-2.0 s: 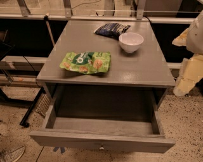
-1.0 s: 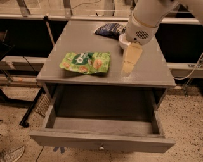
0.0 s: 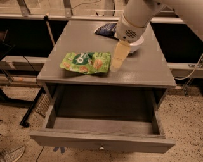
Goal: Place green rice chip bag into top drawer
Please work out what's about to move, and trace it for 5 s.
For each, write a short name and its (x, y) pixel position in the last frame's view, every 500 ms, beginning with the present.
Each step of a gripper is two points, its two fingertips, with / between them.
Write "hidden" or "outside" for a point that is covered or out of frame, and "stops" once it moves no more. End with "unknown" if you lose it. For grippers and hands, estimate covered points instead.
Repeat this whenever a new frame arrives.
green rice chip bag: (86, 63) (86, 63) (86, 63) (86, 63) (86, 62) (86, 61) (87, 60) (87, 60) (87, 60) (88, 58) (90, 55)
robot gripper with yellow fingers: (113, 70)/(116, 36) (103, 68)/(107, 37) (97, 68)/(101, 39) (93, 69)/(97, 42) (92, 68)/(95, 47) (92, 66)/(94, 51) (91, 64)/(93, 56) (91, 63)/(93, 56) (91, 63)/(93, 56) (92, 61)/(94, 54) (95, 57)/(96, 50)

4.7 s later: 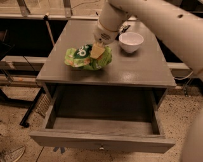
green rice chip bag: (88, 57) (90, 54) (89, 60) (85, 73) (76, 89) (74, 94) (72, 99) (76, 107) (78, 111) (76, 113) (75, 114)
robot gripper with yellow fingers: (93, 59)/(95, 52) (96, 56)/(96, 49) (95, 62)/(96, 55) (92, 73)/(92, 65) (86, 86)/(84, 78) (84, 91)/(81, 82) (82, 95)/(78, 87) (85, 104)/(81, 96) (87, 108)/(82, 100) (86, 108)/(80, 101) (85, 109)/(80, 101)

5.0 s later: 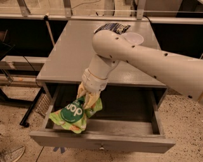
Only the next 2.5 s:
green rice chip bag: (75, 114) (78, 114) (81, 112) (84, 110) (86, 111) (88, 114)
robot gripper with yellow fingers: (85, 109)/(80, 101) (87, 107)/(81, 101) (90, 105)/(84, 99) (93, 104)/(87, 99) (94, 105)/(88, 99) (95, 106)/(87, 99)

